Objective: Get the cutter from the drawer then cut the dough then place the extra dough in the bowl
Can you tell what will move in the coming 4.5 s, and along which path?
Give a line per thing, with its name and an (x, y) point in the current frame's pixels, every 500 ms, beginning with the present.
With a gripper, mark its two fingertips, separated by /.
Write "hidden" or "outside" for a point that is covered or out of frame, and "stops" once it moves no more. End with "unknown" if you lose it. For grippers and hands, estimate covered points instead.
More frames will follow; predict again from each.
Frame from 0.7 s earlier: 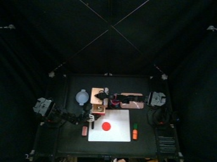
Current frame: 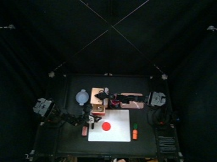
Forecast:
round metal cutter: (100, 109) (100, 109) (100, 109) (100, 109) (100, 109) hidden hidden hidden (97, 109) (107, 109)
robot's left gripper: (97, 116)/(101, 117) (94, 118)/(96, 121) (94, 112)/(93, 121) (90, 103)/(91, 111) (88, 102)/(88, 110) (87, 102)/(88, 110) (87, 102)/(88, 111) (87, 102)/(88, 110) (87, 102)/(88, 110) (87, 100)/(88, 108)
robot's right gripper: (95, 97)/(95, 97) (95, 97)/(95, 97) (95, 99)/(95, 99) (97, 106)/(97, 106) (98, 110)/(98, 105) (98, 111)/(98, 105) (98, 111)/(98, 106) (98, 110)/(98, 107) (98, 110)/(98, 107) (107, 109)/(107, 106)

